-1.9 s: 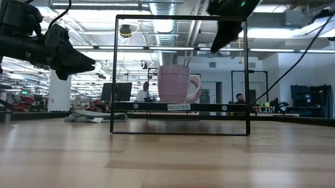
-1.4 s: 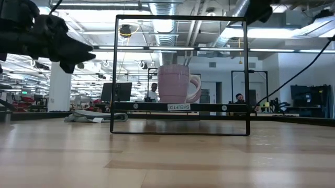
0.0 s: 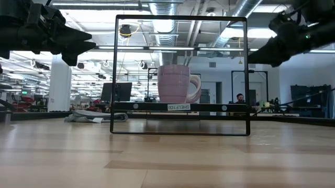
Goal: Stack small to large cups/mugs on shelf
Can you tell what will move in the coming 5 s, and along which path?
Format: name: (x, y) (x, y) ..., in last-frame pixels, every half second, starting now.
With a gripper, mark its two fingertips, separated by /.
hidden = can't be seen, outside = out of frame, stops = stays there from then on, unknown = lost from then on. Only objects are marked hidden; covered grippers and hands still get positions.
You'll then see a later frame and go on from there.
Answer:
robot's left gripper: (95, 43)/(91, 36) (86, 18)/(80, 9) (65, 3)/outside (66, 22)/(55, 10) (16, 28)/(4, 10) outside outside outside outside outside outside
robot's right gripper: (245, 59)/(245, 61) (249, 62)/(248, 65) (250, 65)/(249, 68) (249, 65)/(249, 69) (250, 67)/(249, 70) (251, 70)/(250, 73) stops

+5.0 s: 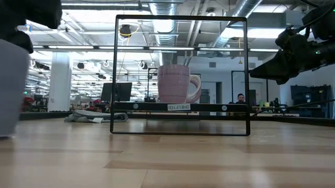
large lavender faceted mug: (1, 88) (39, 58) (64, 24) (101, 18) (132, 33) (164, 48) (176, 61) (176, 72) (179, 76) (183, 76) (186, 77)
robot's left gripper: outside (40, 48)/(40, 48) (61, 19)/(61, 19) (89, 17)/(89, 17) (122, 30)/(122, 30) (153, 39)/(153, 39) (156, 55)/(156, 55) (152, 59)/(152, 59) (156, 66)/(157, 65) (161, 64)/(163, 63) (162, 64)/(165, 63)
robot's right gripper: (251, 72)/(250, 75) (253, 77)/(252, 80) (254, 79)/(253, 82) (254, 79)/(253, 82) (256, 83)/(255, 85) stops

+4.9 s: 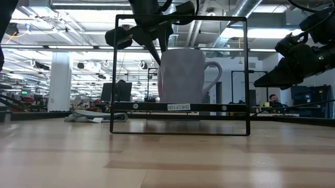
robot's left gripper: (162, 64)/(165, 63) (159, 64)/(161, 63) (160, 64)/(163, 63) (157, 64)/(171, 58) (162, 53)/(176, 44) (129, 20)/(137, 15) outside (82, 20)/(87, 16) (79, 22)/(83, 20) outside outside
robot's right gripper: (256, 83)/(255, 85) (256, 83)/(255, 85) (256, 83)/(255, 85) (257, 84)/(255, 86) (257, 87)/(256, 89) (256, 81)/(253, 83) (267, 55)/(260, 59) (259, 45)/(253, 50) (241, 54)/(238, 58) (235, 62)/(233, 65) (224, 63)/(223, 66)

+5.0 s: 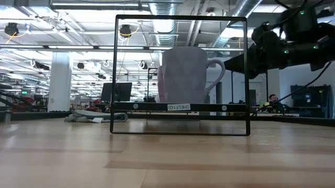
robot's left gripper: outside (101, 19)/(101, 14) (99, 35)/(101, 33) (99, 50)/(101, 48) (92, 54)/(94, 52) stops
robot's right gripper: (224, 63)/(223, 66) (222, 73)/(220, 75) (222, 71)/(220, 73) (222, 71)/(220, 73) (223, 69)/(221, 72) (235, 57)/(229, 64) (232, 57)/(226, 64) (239, 60)/(232, 68) (231, 54)/(226, 61) (229, 52)/(223, 59) (235, 52)/(228, 60)

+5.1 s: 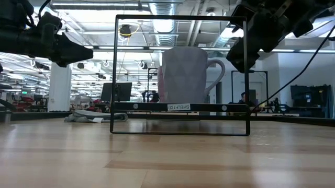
large lavender faceted mug: (188, 76) (185, 76) (183, 76) (183, 76) (182, 76) stops
robot's right gripper: (235, 51)/(228, 60) (229, 63)/(222, 71) (231, 50)/(224, 60) (226, 47)/(218, 57) (222, 58)/(216, 66) (218, 60)/(213, 67) (222, 61)/(216, 69) (218, 54)/(216, 56) (229, 46)/(229, 48) (242, 56)/(241, 57) (251, 53)/(250, 56)

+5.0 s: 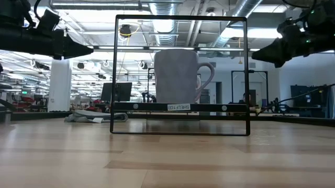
robot's right gripper: (252, 53)/(251, 56) (258, 54)/(258, 56) (256, 56)/(256, 59) stops

